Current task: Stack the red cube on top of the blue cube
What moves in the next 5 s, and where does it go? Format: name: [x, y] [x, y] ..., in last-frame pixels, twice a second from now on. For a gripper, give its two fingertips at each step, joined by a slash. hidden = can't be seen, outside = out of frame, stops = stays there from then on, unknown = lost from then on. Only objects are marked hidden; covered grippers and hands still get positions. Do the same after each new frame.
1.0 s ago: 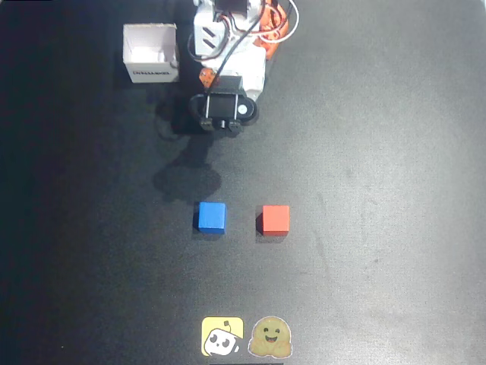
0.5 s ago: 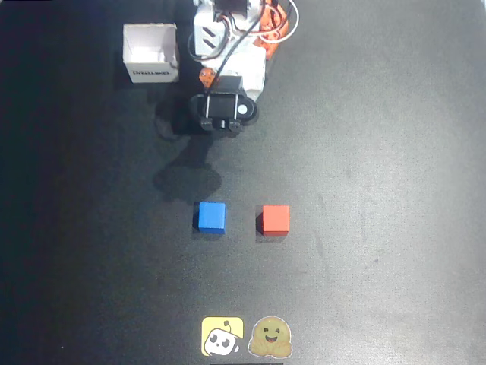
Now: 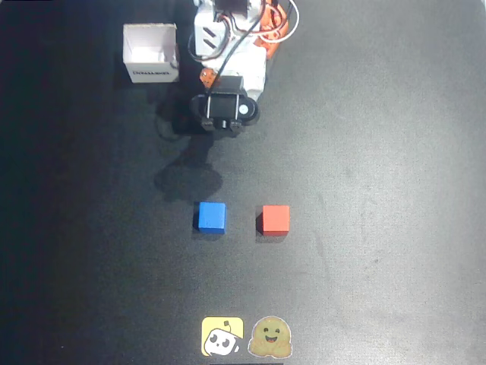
robot gripper: [226, 129]/[232, 131] [226, 130]/[233, 131] [232, 143]/[242, 143] [243, 190]/[260, 189] [256, 214]/[280, 211] [256, 222]/[290, 217] [258, 221]/[292, 215] [259, 214]/[289, 209] [249, 203]/[277, 201] [209, 181]/[237, 183] [193, 175]/[221, 179]

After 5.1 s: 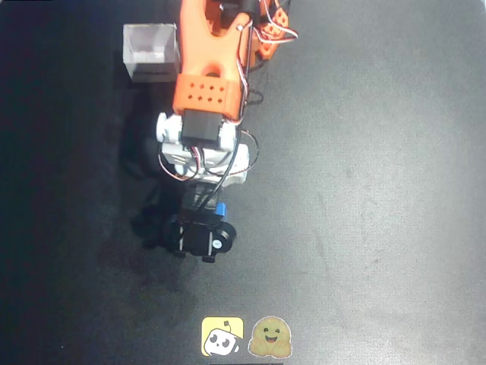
robot gripper: [191, 175]/[219, 179] [194, 190]/[222, 194] [196, 205]/[224, 208] [196, 209]/[224, 212] [195, 209]/[223, 212] [192, 210]/[222, 213] [185, 212]/[221, 216] [191, 188]/[223, 191] [215, 159]/[236, 161] [243, 132]/[251, 132] [242, 133]/[249, 134]

